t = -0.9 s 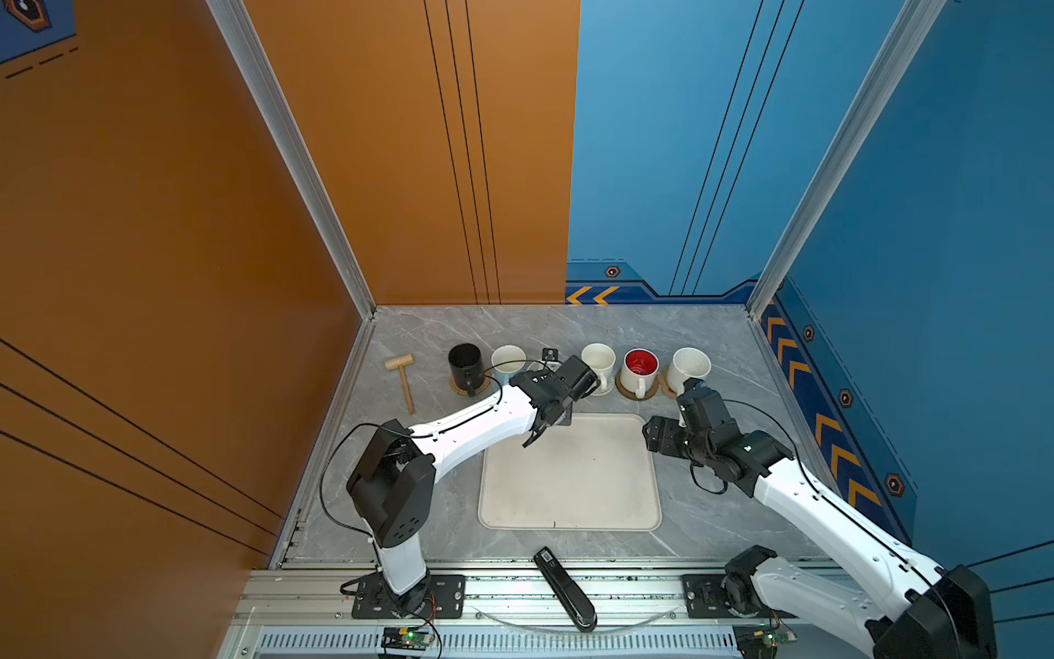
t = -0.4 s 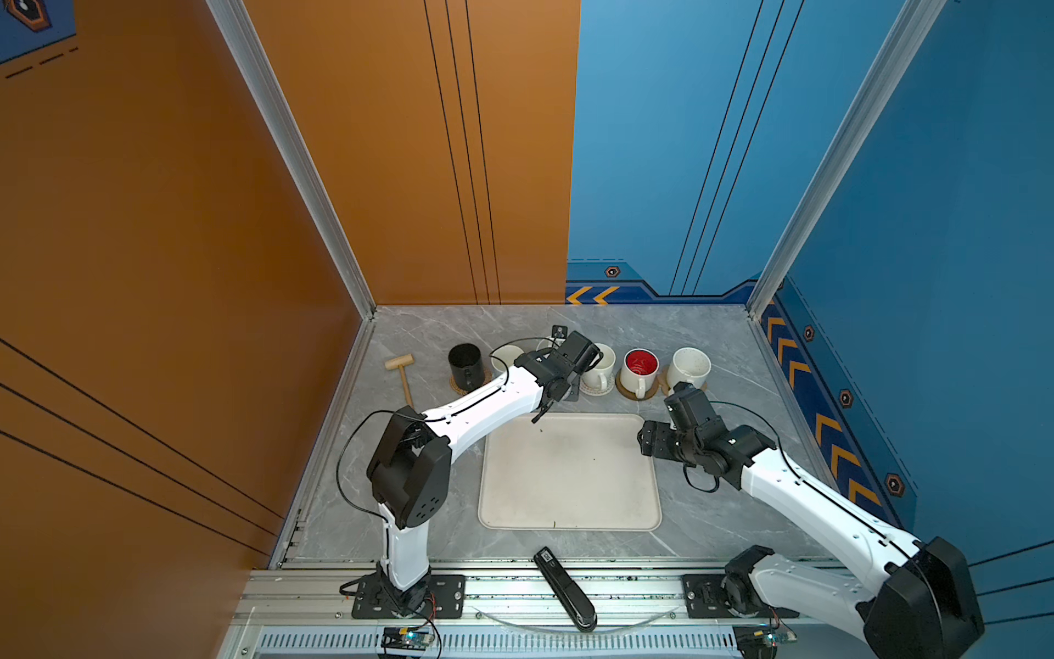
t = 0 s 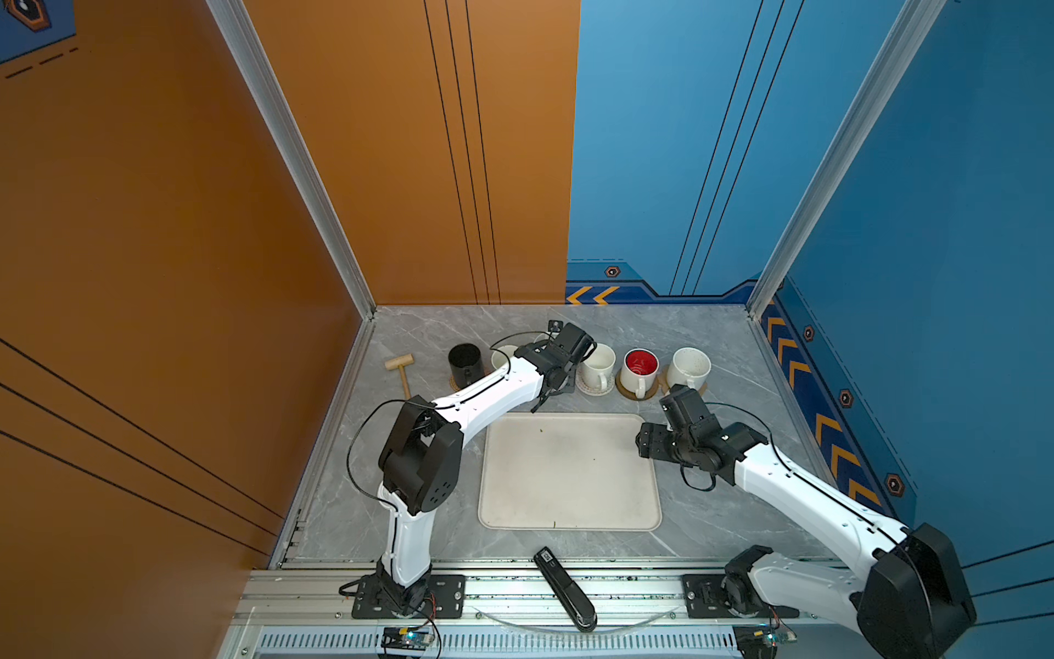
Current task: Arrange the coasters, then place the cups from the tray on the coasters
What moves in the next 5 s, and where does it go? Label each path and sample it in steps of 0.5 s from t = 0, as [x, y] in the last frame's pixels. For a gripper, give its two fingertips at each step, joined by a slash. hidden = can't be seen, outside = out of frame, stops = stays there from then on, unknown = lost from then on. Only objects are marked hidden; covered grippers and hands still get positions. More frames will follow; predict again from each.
robot's left gripper: [547, 374]/[553, 374] [552, 375]/[558, 376] [549, 378]/[555, 378] [548, 381]/[554, 381] [549, 381]/[555, 382] [548, 379]/[558, 379] [546, 378]/[560, 379] [541, 365]/[556, 366] [520, 361]/[546, 364] [447, 389]/[496, 394] [399, 401]/[446, 393]
robot's right gripper: [639, 440]/[674, 446] [636, 444]/[670, 450] [634, 445]/[668, 451] [633, 447]/[667, 452] [631, 449]/[665, 454] [631, 449]/[665, 454] [630, 449]/[664, 454] [628, 448]/[661, 453] [623, 436]/[658, 439] [631, 414]/[674, 417] [690, 395]/[736, 404]

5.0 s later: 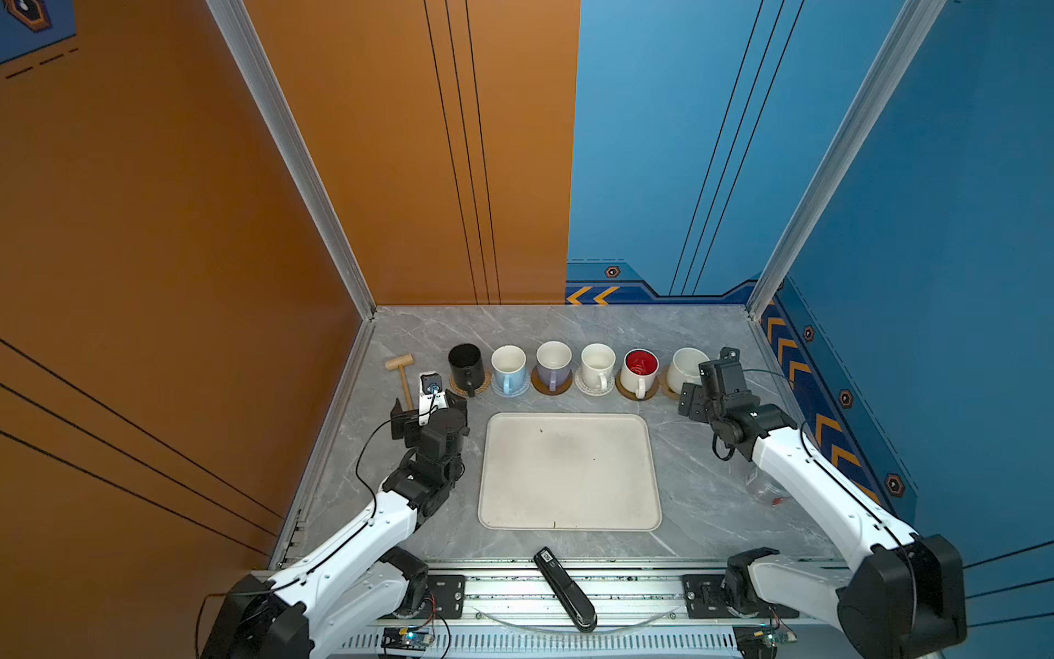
robot's right gripper: [690, 395]/[736, 404] [696, 404]/[738, 411] [692, 401]/[734, 407] [694, 399]/[736, 406] [703, 393]/[748, 403] [724, 386]/[767, 402] [714, 385]/[755, 400] [692, 387]/[734, 395] [695, 384]/[736, 393] [690, 387]/[730, 394] [686, 391]/[725, 397]

